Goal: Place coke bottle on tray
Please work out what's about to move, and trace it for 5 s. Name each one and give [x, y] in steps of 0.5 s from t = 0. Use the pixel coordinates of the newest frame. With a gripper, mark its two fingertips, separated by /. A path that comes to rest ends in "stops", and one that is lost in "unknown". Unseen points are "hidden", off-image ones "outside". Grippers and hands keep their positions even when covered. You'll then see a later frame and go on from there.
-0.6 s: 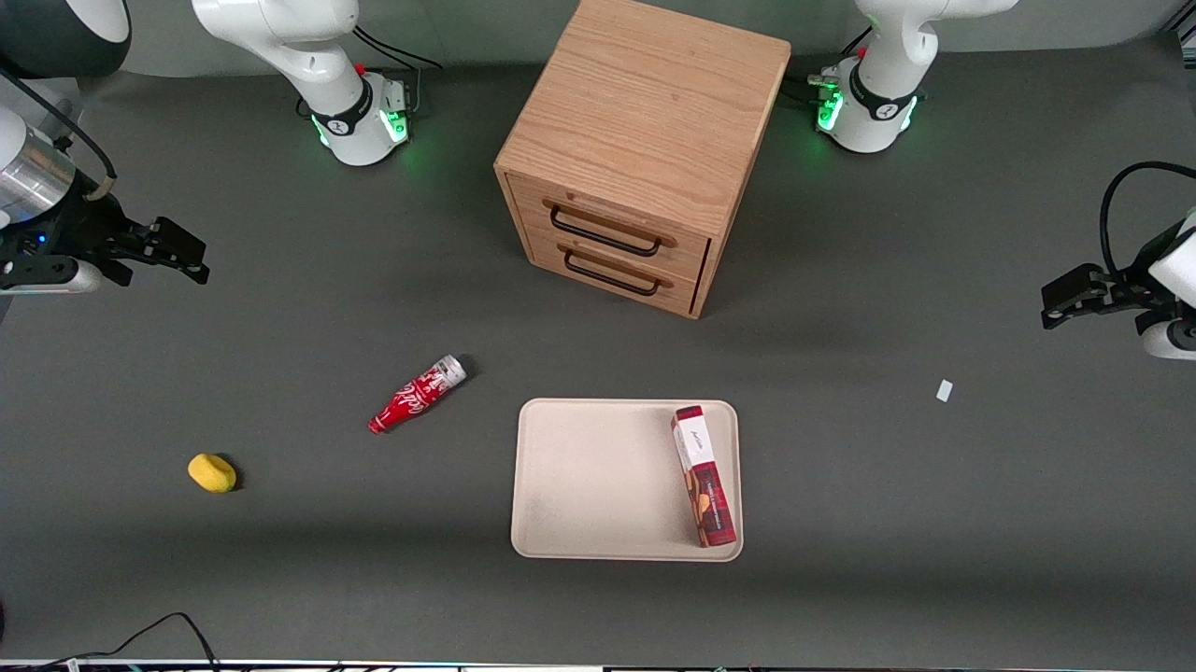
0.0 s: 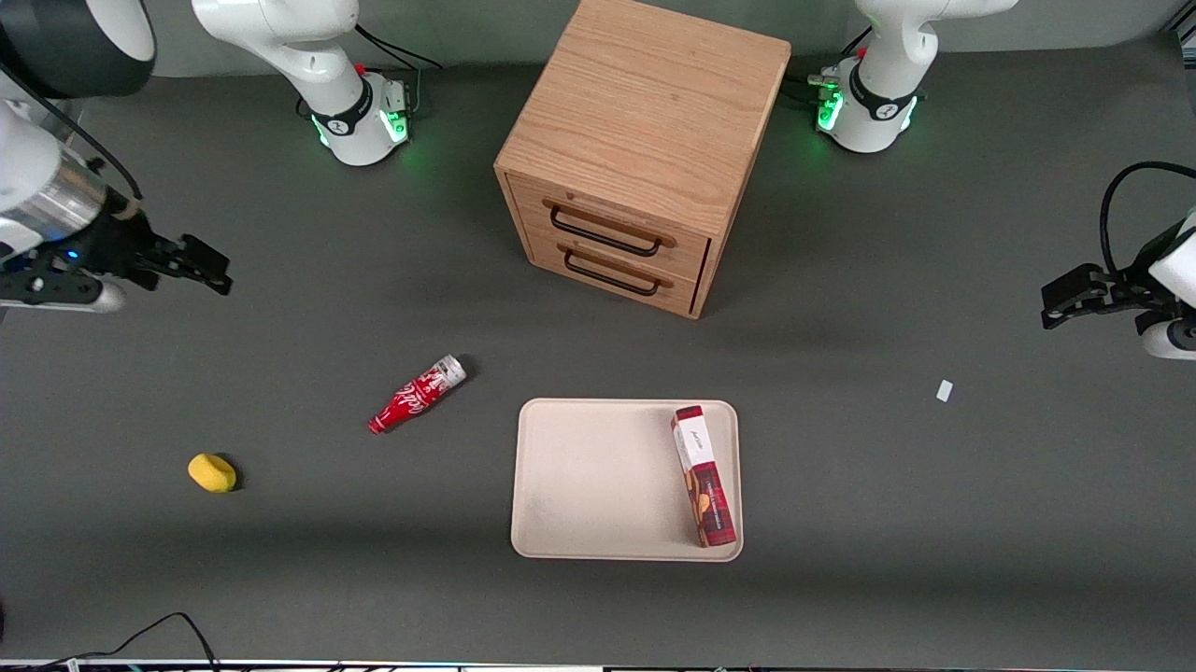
red coke bottle: [419, 394] [419, 394] [419, 394] [419, 394] [419, 394] [392, 399] [352, 406] [432, 447] [515, 482] [541, 483] [559, 485]
gripper: [163, 287]/[230, 291] [312, 339]/[357, 369] [384, 364]/[417, 401] [405, 373]/[432, 410] [417, 379]/[437, 406] [413, 389]/[431, 408] [351, 392]/[379, 407] [402, 432]/[438, 434] [503, 481]/[535, 475] [534, 478]/[562, 473] [534, 483]/[570, 478]

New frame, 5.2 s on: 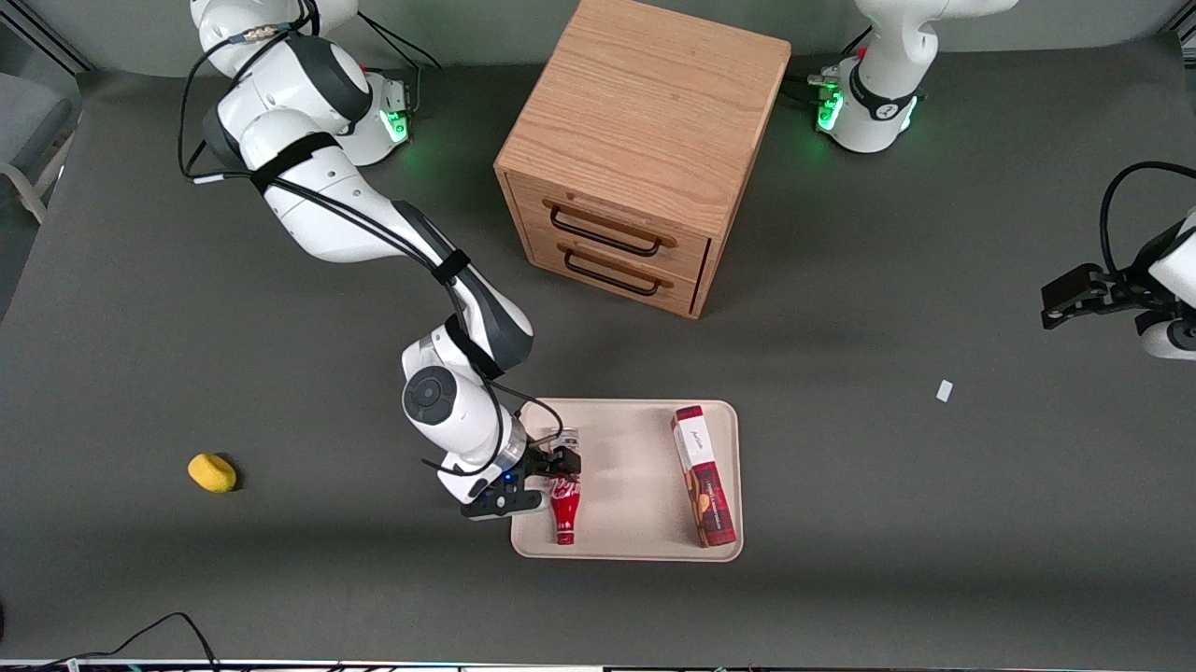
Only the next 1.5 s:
red coke bottle: [564, 485] [577, 485] [590, 484] [602, 483]
gripper: [527, 485]/[573, 478] [512, 493]/[561, 487] [385, 482]/[439, 482] [238, 391]/[300, 394]

